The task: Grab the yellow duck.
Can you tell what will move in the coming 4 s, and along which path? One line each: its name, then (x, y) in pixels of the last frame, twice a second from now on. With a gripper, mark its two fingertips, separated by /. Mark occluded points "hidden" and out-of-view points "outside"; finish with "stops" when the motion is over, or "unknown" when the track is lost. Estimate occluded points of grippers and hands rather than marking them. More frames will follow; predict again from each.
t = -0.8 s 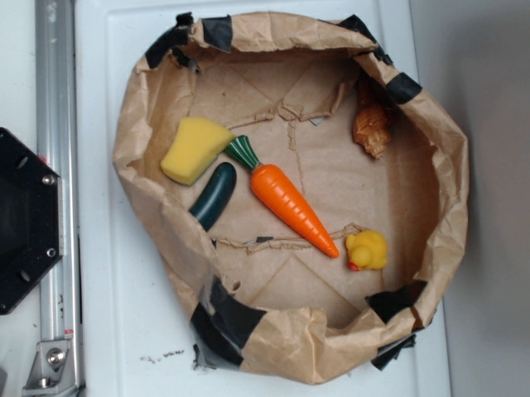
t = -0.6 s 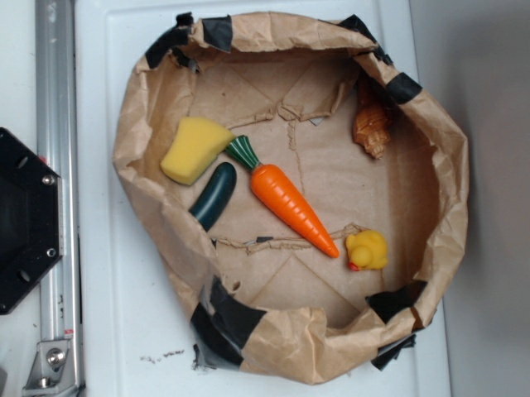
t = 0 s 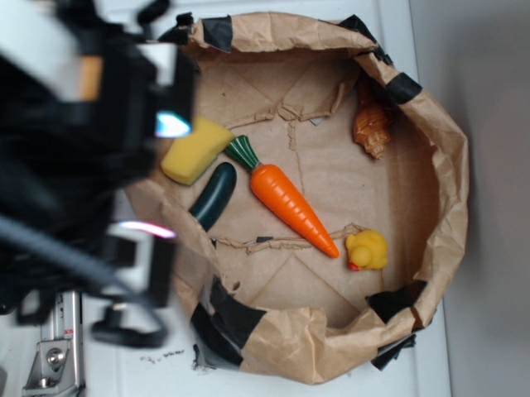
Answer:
orange toy carrot: (283, 198) (283, 198) (283, 198) (283, 198) (283, 198) hidden hidden hidden (293, 190)
black robot gripper: (187, 126)/(172, 235) (342, 186)/(302, 244) (345, 190)/(304, 242) (347, 194)/(306, 241) (350, 198)/(308, 240) (357, 232)/(315, 269) (364, 265)/(321, 298) (379, 262)/(340, 296) (407, 257)/(375, 288)

